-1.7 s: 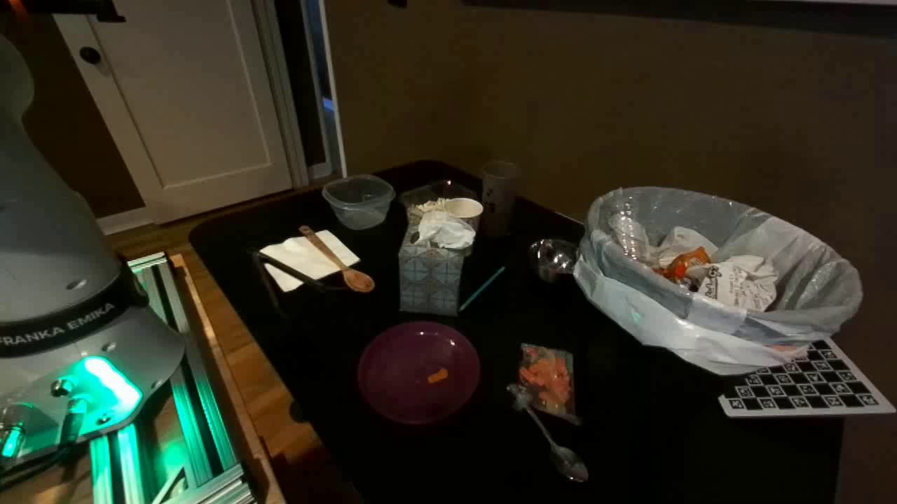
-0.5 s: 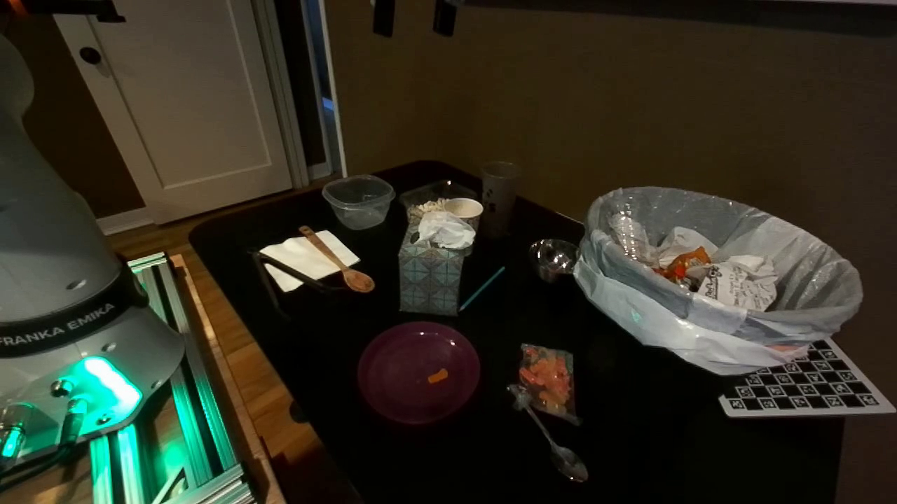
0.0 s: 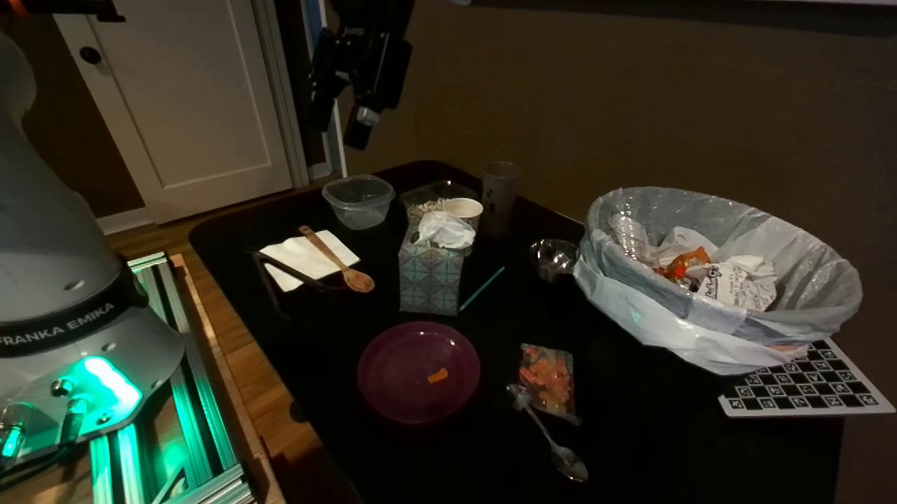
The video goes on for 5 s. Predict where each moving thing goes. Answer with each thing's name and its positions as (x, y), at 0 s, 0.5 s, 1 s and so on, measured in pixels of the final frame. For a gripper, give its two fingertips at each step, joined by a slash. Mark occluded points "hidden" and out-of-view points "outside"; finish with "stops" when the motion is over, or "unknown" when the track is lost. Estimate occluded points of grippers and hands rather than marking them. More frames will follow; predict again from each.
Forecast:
gripper: (356, 146)/(320, 130) (356, 218)/(325, 197) (392, 257)/(363, 227) (394, 255)/(364, 225) (406, 291)/(379, 255) (418, 325)/(390, 287) (418, 337)/(390, 298) (421, 342)/(391, 305) (429, 369)/(398, 332) (425, 390)/(397, 351) (434, 389)/(405, 350)

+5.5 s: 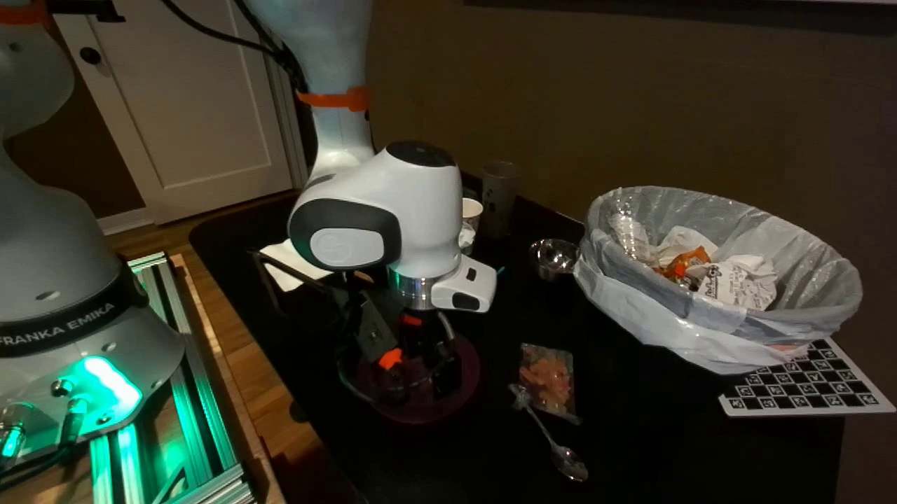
gripper: (440, 392)/(416, 356) (443, 390)/(425, 362) (444, 384)/(433, 367) (443, 381)/(435, 369) (442, 380)/(436, 371) (442, 379)/(437, 372) (442, 379)/(438, 373) (446, 380)/(444, 375) (470, 378)/(468, 375) (498, 418)/(488, 397) (508, 446)/(486, 394)

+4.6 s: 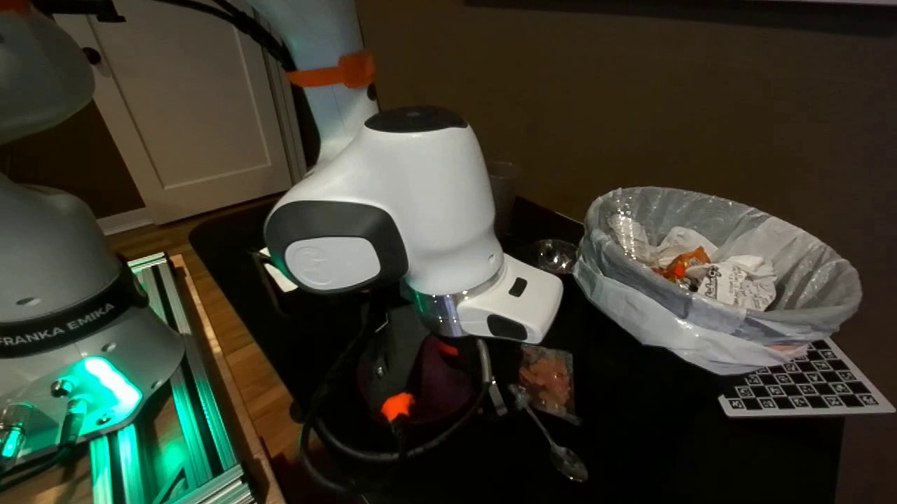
gripper: (502, 429)/(489, 399) (507, 447)/(487, 396) (504, 454)/(487, 408) (499, 448)/(493, 430) (500, 449)/(492, 425) (497, 439)/(495, 431) (508, 402)/(490, 365) (506, 283)/(479, 250) (492, 245)/(464, 215) (472, 241)/(444, 209) (454, 242)/(435, 219)

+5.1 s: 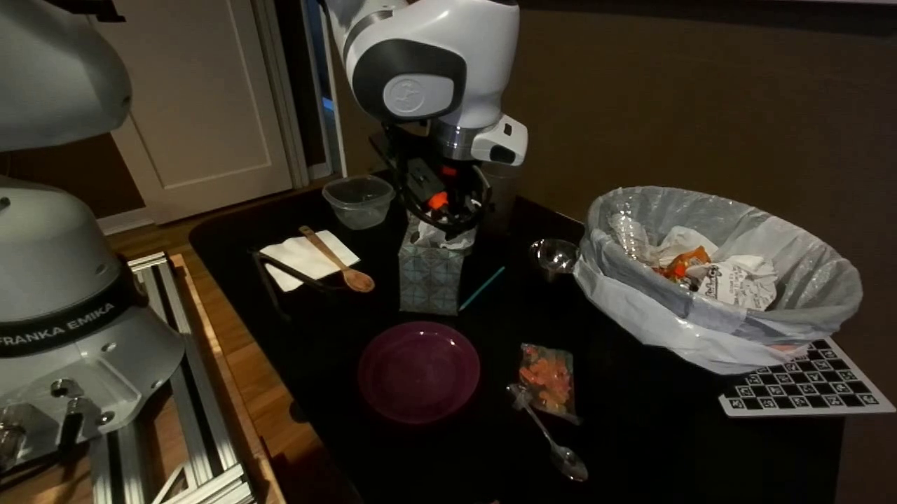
white tissue: (444, 234) (444, 234) (444, 233) (444, 231) (444, 231) (444, 234) (457, 228) (463, 212) (440, 212) (394, 251) (373, 308)
gripper: (451, 240)/(436, 222) (442, 232)/(442, 232) (444, 230)/(444, 229) (456, 229)/(445, 217) (452, 231)/(436, 214) (443, 230)/(443, 230) (468, 217)/(468, 217) (490, 188)/(490, 188) (457, 177)/(457, 177) (412, 218)/(411, 217) (388, 272)/(388, 272)

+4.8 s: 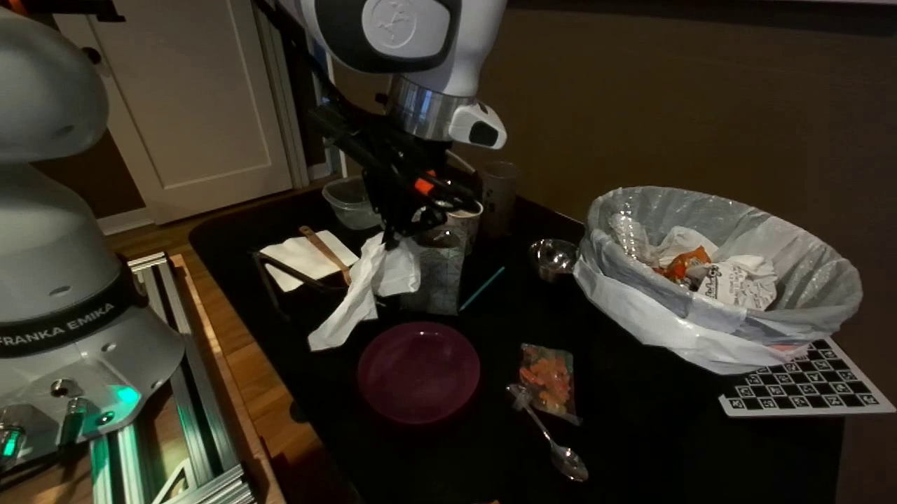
white tissue: (369, 286) (379, 342) (386, 353) (393, 361) (400, 368) (400, 369) (401, 370) (404, 373) (413, 380) (420, 385) (426, 389)
gripper: (391, 250)/(390, 250) (401, 301)/(400, 301) (419, 326)/(418, 325) (422, 325)/(421, 325) (432, 336)/(417, 318) (445, 345)/(414, 309) (454, 367)/(423, 326) (406, 393)/(386, 343) (417, 388)/(396, 340) (433, 384)/(420, 358) (444, 385)/(433, 366)

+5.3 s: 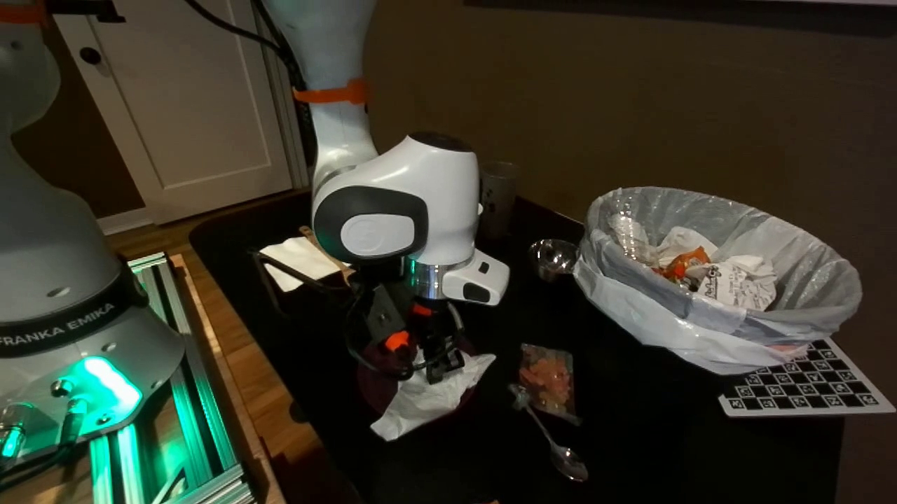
white tissue: (430, 392) (421, 379) (402, 377) (413, 392) (422, 374) (431, 354) (423, 354) (409, 373) (416, 385) (424, 382) (429, 375)
gripper: (436, 378)/(434, 375) (422, 365)/(422, 365) (402, 365)/(402, 364) (422, 385)/(422, 385) (441, 372)/(440, 372) (440, 345)/(439, 345) (420, 339)/(420, 339) (409, 361)/(408, 361) (424, 384)/(423, 383) (436, 380)/(435, 380) (432, 357)/(431, 356)

